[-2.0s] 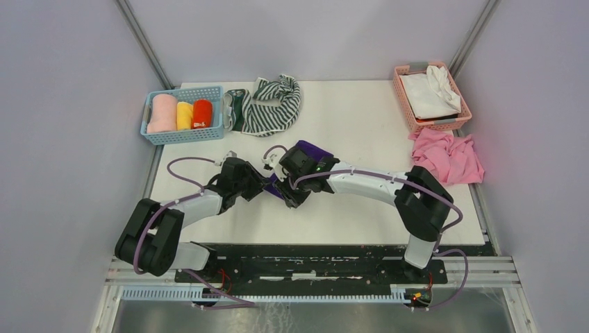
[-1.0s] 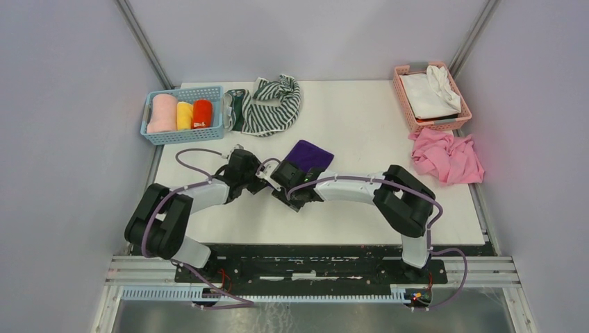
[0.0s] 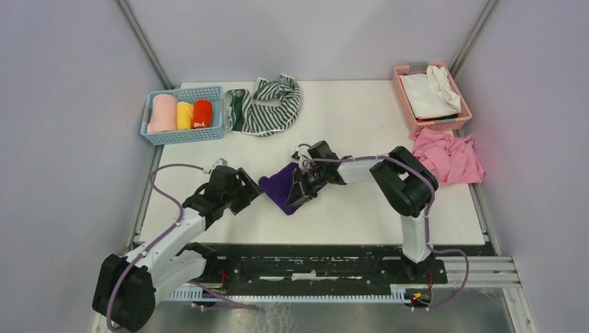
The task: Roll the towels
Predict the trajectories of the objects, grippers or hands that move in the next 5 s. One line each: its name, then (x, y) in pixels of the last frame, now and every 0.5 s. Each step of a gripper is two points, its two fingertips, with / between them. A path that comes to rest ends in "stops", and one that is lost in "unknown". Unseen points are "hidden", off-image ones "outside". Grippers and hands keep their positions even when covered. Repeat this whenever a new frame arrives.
purple towel: (292, 187) (295, 185) (300, 183) (305, 179) (308, 177) (308, 177) (294, 192) (294, 194) (294, 197) (298, 193) hidden
robot's left gripper: (249, 201)/(263, 190) (258, 193)/(270, 183) (267, 188)/(279, 179) (274, 182)/(286, 174) (275, 181)/(288, 173) (277, 180)/(290, 172) (256, 199)/(271, 189) (251, 206)/(267, 194) (264, 201)/(278, 192) (274, 194)/(286, 186) (276, 192)/(288, 184)
robot's right gripper: (287, 206)/(287, 206) (288, 204)/(288, 204) (296, 198)/(300, 198) (291, 197)/(298, 190) (293, 195)/(301, 188) (299, 194)/(305, 189) (283, 212)/(283, 212) (287, 213)/(287, 213) (291, 211)/(291, 212) (299, 204)/(308, 202) (292, 208)/(301, 196)

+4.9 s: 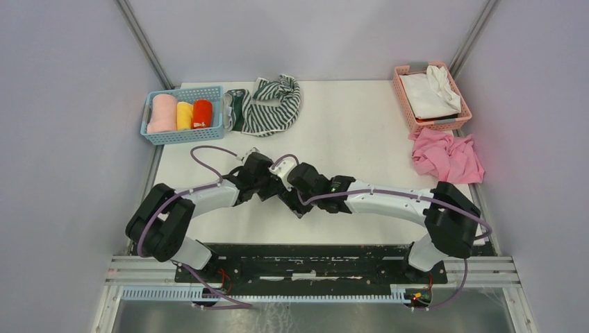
purple towel: hidden hidden (287, 198) (286, 199) (289, 198) (300, 195) hidden hidden (294, 193) (290, 188) (291, 186)
robot's left gripper: (276, 192)/(288, 184) (278, 190)/(291, 182) (253, 194)/(269, 181) (254, 206)/(270, 194) (269, 197)/(283, 186) (284, 190)/(298, 182) (288, 188)/(302, 179) (288, 187)/(303, 179) (273, 186)/(290, 174) (273, 199)/(287, 185) (286, 197)/(297, 184)
robot's right gripper: (292, 207)/(301, 195) (298, 207)/(303, 199) (289, 210)/(289, 210) (285, 211)/(285, 211) (288, 209)/(290, 209) (305, 204)/(313, 199) (304, 205)/(316, 193) (302, 207)/(312, 197) (299, 203)/(306, 197) (291, 202)/(298, 198) (288, 200)/(295, 198)

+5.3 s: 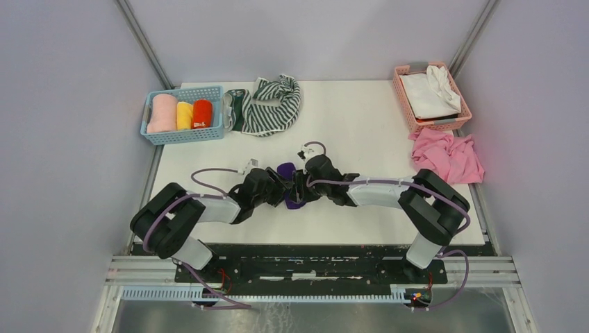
purple towel: (291, 185) (270, 160) (229, 117) (205, 92) (210, 99) (210, 106) (210, 111) stops
robot's left gripper: (290, 193)/(297, 185) (276, 173)/(281, 169) (224, 107)/(230, 103) (203, 99)/(209, 96) (206, 100)/(211, 97) (213, 111)/(217, 107) (209, 122)/(214, 119) (209, 125)/(217, 122) (204, 125)/(218, 119) (205, 114)/(222, 107) (250, 125)/(268, 124)
robot's right gripper: (289, 198)/(297, 196) (297, 192)/(312, 184) (314, 199)/(333, 186) (318, 202)/(337, 189) (319, 203)/(338, 190) (319, 205)/(338, 191) (318, 204)/(337, 191) (318, 204)/(337, 191) (317, 202)/(336, 189) (322, 195)/(342, 181) (329, 196)/(350, 184)

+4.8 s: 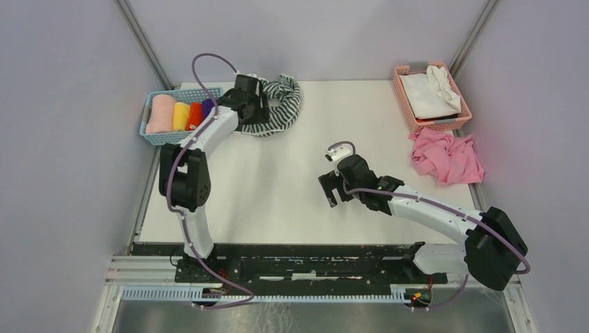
green and white striped towel: (266, 108) (269, 105) (300, 147) (303, 167) (303, 167) (302, 167) (284, 173) (277, 176) (274, 178) (275, 172) (296, 117)
robot's left gripper: (247, 121)/(266, 119) (262, 126)/(276, 125) (302, 180)/(317, 183) (266, 194)/(284, 192) (248, 215)/(265, 211) (257, 204)/(257, 204) (233, 160)/(233, 160) (223, 163)/(223, 163) (218, 164)/(218, 164) (216, 165)/(216, 165) (211, 99)/(211, 99)
robot's right gripper: (328, 194)/(349, 182) (330, 197)/(352, 185) (338, 186)/(362, 176) (341, 185)/(366, 177) (339, 188)/(363, 180) (337, 183)/(362, 176) (341, 140)/(362, 142) (342, 127)/(351, 131) (340, 126)/(350, 130) (339, 133)/(339, 133) (392, 74)/(392, 74)

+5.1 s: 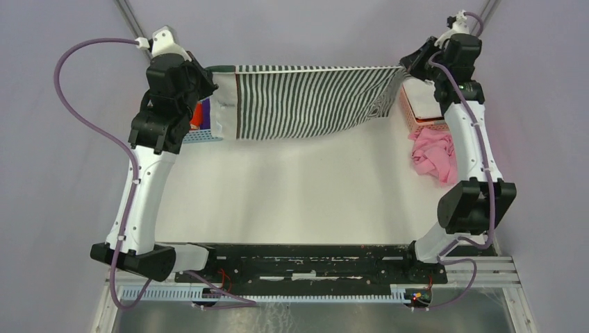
green and white striped towel: (302, 101) (309, 147) (310, 178) (306, 195) stops
robot's left gripper: (208, 73)/(208, 73) (216, 162)/(216, 162) (194, 193)/(204, 182) (215, 174)/(231, 162) (218, 181)/(233, 168) (217, 188)/(231, 175) (215, 188)/(230, 175) (215, 189)/(229, 176) (201, 166)/(218, 155) (195, 169)/(213, 159) (196, 170)/(213, 160)
robot's right gripper: (405, 60)/(405, 60) (400, 142)/(400, 142) (390, 180)/(403, 187) (373, 165)/(387, 170) (372, 138)/(388, 142) (369, 141)/(382, 146) (373, 150)/(373, 150) (390, 128)/(402, 129) (383, 139)/(393, 139) (378, 143)/(387, 142) (384, 143)/(384, 143)

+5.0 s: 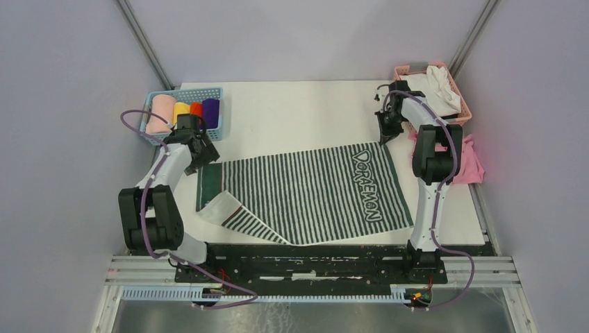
green and white striped towel: (306, 195) (309, 192) (309, 192) (309, 191) (309, 188) (307, 148) (289, 132) (294, 152) (303, 161) (304, 160) (305, 170)
robot's left gripper: (195, 170)/(213, 160) (199, 168)/(212, 162) (198, 169)/(207, 164) (200, 166)/(207, 163) (204, 155)/(204, 155) (190, 121)/(190, 121) (144, 105)/(144, 105) (152, 111)/(152, 111) (198, 126)/(198, 126) (200, 126)/(200, 126) (201, 150)/(201, 150)
robot's right gripper: (383, 143)/(383, 143) (386, 139)/(386, 139) (386, 139)/(386, 139) (386, 139)/(386, 139) (388, 136)/(388, 136) (407, 106)/(407, 106) (430, 94)/(430, 94) (422, 108)/(422, 108) (401, 110)/(401, 110) (400, 118)/(400, 118) (408, 141)/(408, 141)

